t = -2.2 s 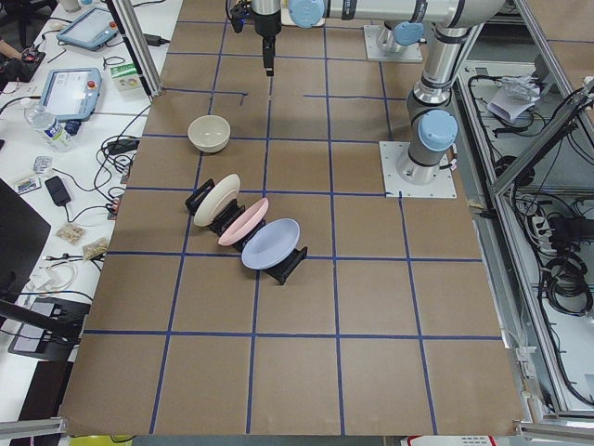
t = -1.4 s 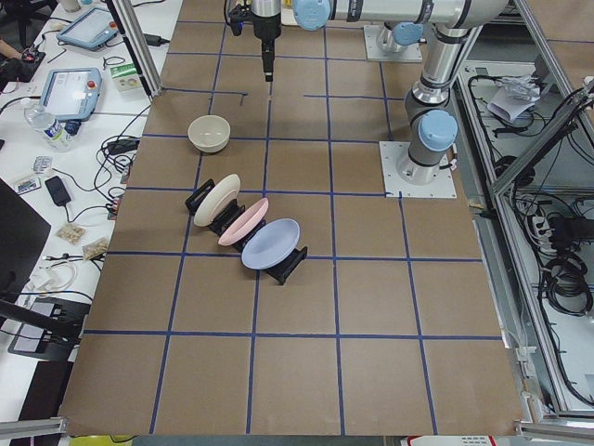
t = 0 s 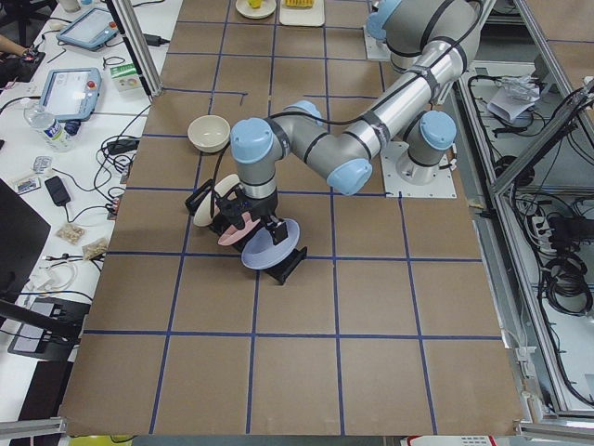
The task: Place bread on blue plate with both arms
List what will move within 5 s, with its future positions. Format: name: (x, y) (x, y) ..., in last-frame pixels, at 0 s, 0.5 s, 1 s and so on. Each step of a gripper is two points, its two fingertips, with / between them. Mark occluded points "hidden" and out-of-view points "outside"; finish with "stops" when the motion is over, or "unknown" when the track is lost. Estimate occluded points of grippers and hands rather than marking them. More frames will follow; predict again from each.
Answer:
blue plate: (270, 243) (270, 243) (270, 243) (270, 243) (272, 243) (274, 243) (277, 243) (283, 221) (293, 182) (301, 144) (281, 118)
right gripper: (277, 244)/(284, 234) (281, 257)/(289, 247) (285, 261)/(291, 253) (288, 260)/(293, 254) (290, 258)/(295, 254) (293, 257)/(297, 253) (295, 255)/(299, 251) (299, 233)/(303, 230) (305, 197)/(309, 194) (309, 162)/(313, 159) (289, 135)/(291, 131)

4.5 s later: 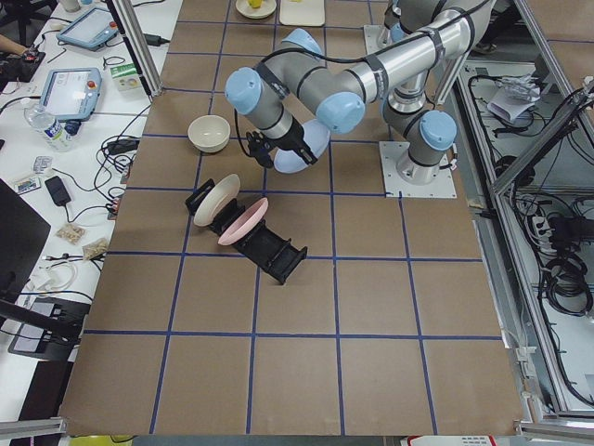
blue plate: (303, 146) (283, 120) (263, 94) (260, 91) (263, 94) stops
yellow ridged bread: hidden hidden hidden hidden (278, 21) (274, 39) (271, 60) (267, 80) (268, 86) (269, 92) (270, 97)
right gripper: (311, 164)/(315, 161) (290, 136)/(292, 133) (269, 109)/(270, 106) (265, 107)/(265, 103) (265, 112)/(265, 107) (270, 102)/(270, 94) (275, 89)/(274, 79) (277, 84)/(276, 72) (275, 82)/(274, 73) stops
left gripper: outside outside outside outside (275, 23)/(277, 18) (272, 41)/(273, 35) (268, 62)/(270, 57) (264, 82)/(266, 76) (262, 76)/(265, 69) (260, 70)/(263, 63) (258, 63)/(261, 56)

